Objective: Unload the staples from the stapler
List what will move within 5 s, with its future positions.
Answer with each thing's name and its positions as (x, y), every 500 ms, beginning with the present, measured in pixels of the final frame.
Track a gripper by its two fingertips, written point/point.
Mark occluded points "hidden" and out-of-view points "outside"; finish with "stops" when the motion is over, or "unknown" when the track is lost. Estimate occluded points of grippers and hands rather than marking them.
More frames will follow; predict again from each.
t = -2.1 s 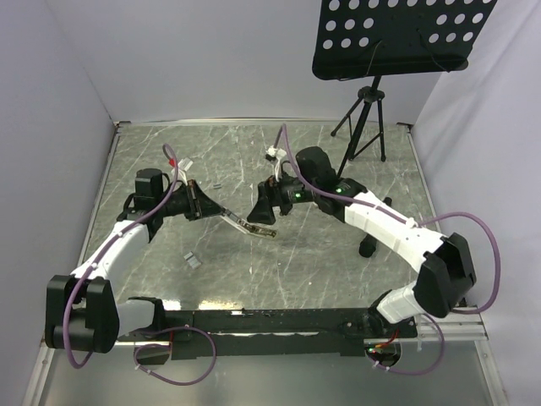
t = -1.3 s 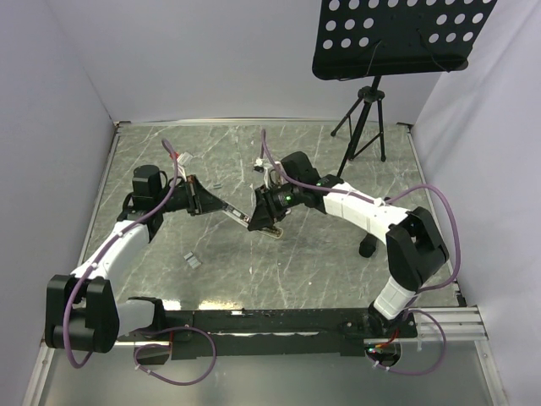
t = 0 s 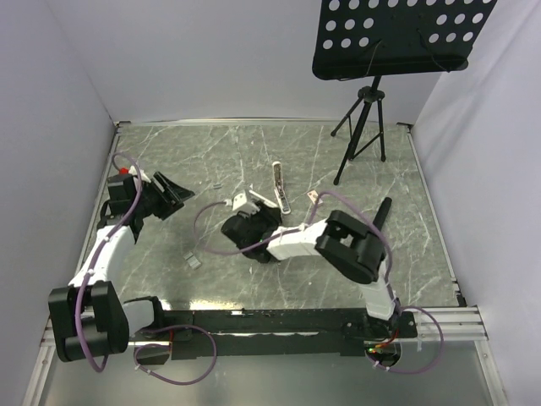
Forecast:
beige and metal stapler: (264, 202) (252, 214) (251, 208) (248, 190) (243, 174) (255, 209) (258, 217) (260, 217) (255, 211) (226, 191) (190, 178)
robot's left gripper: (182, 203)/(192, 193) (171, 208)/(181, 195) (169, 208)/(179, 195) (169, 208)/(179, 195) (175, 208)/(183, 197) (202, 199)/(213, 194) (228, 201)/(240, 199) (239, 201)/(244, 200) (242, 198)/(245, 197) (193, 173)/(195, 170) (168, 178)/(170, 174)
robot's right gripper: (270, 212)/(278, 208) (261, 220)/(264, 215) (258, 206)/(260, 201) (263, 194)/(266, 189) (246, 183)/(257, 178) (254, 215)/(262, 214) (253, 223)/(260, 223) (257, 224)/(263, 224) (255, 217)/(269, 218) (260, 194)/(277, 194) (266, 190)/(283, 190)

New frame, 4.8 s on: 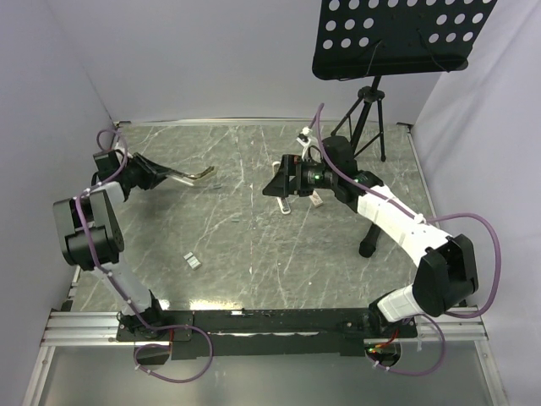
beige and metal stapler: (191, 177) (189, 180) (185, 183) stops
robot's left gripper: (169, 174)/(171, 170) (167, 178)/(170, 174) (164, 184)/(168, 179) (162, 188)/(167, 182) (153, 174)/(160, 166) (147, 203)/(153, 193) (135, 233)/(138, 222) (150, 246)/(150, 246) (173, 263)/(173, 263) (181, 268)/(181, 268) (190, 264)/(190, 264)
robot's right gripper: (264, 191)/(281, 190) (268, 189)/(285, 189) (270, 190)/(287, 190) (272, 191)/(288, 190) (273, 193)/(290, 192) (259, 205)/(280, 201) (209, 242)/(231, 230) (204, 248)/(228, 237) (230, 232)/(254, 224) stops

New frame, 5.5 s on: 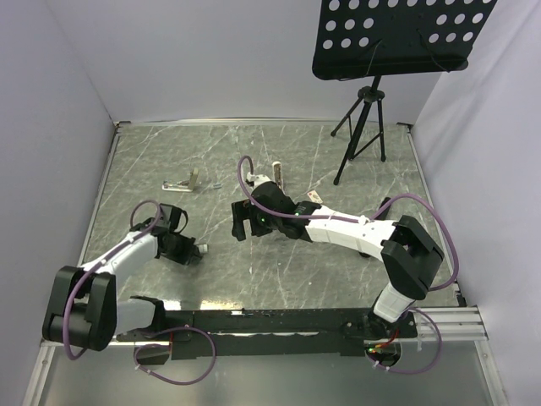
robot's left gripper: (199, 256)/(199, 256) (175, 215)/(175, 215) (175, 234)/(175, 234) (186, 246)/(186, 246) (194, 245)/(194, 245) (185, 230)/(185, 230) (160, 209)/(162, 207) (162, 220)/(171, 212) (158, 226)/(167, 216) (163, 237)/(167, 228) (162, 235)/(166, 225)
robot's right gripper: (234, 232)/(258, 224) (226, 223)/(248, 217) (227, 225)/(245, 221) (229, 225)/(245, 221) (225, 224)/(241, 220) (223, 223)/(237, 219) (226, 222)/(237, 218) (229, 221)/(235, 219) (227, 231)/(232, 227) (211, 244)/(216, 238) (213, 232)/(226, 227)

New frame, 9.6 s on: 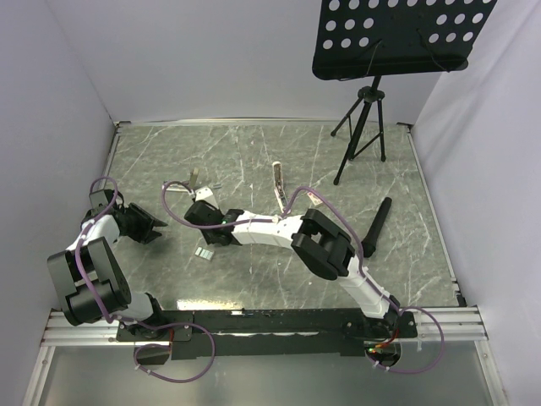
robot's left gripper: (160, 233)/(165, 224) (160, 233)/(165, 225) (160, 233)/(165, 225) (160, 233)/(165, 225) (160, 233)/(165, 225) (160, 233)/(165, 225) (160, 233)/(165, 225) (160, 233)/(165, 225) (166, 226)/(171, 217) (168, 222)/(173, 214) (169, 221)/(174, 213)
robot's right gripper: (210, 235)/(217, 231) (211, 238)/(217, 235) (207, 237)/(213, 234) (200, 248)/(206, 244) (199, 250)/(204, 246) (200, 254)/(205, 249) (195, 251)/(201, 245) (195, 250)/(202, 244) (218, 215)/(231, 210) (213, 183)/(227, 181) (206, 185)/(225, 185)

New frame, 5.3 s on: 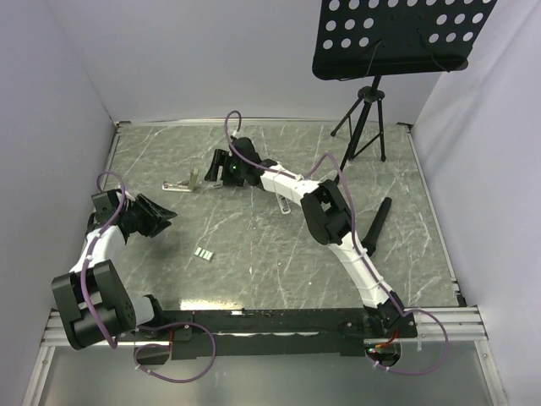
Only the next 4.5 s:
small grey staple strip: (217, 186) (217, 186) hidden hidden hidden hidden hidden hidden hidden (205, 200)
robot's left gripper: (170, 222)/(175, 214) (170, 222)/(175, 214) (170, 222)/(175, 214) (172, 223)/(176, 215) (171, 223)/(177, 215) (172, 224)/(177, 215) (172, 224)/(177, 215) (171, 225)/(177, 216) (172, 224)/(177, 215) (172, 195)/(182, 188)
robot's right gripper: (206, 179)/(223, 183) (204, 178)/(218, 183) (203, 185)/(214, 189) (201, 192)/(210, 194) (202, 198)/(208, 198) (204, 200)/(207, 200) (205, 202)/(207, 202) (206, 204)/(208, 204) (204, 205)/(209, 205) (219, 205)/(227, 204)

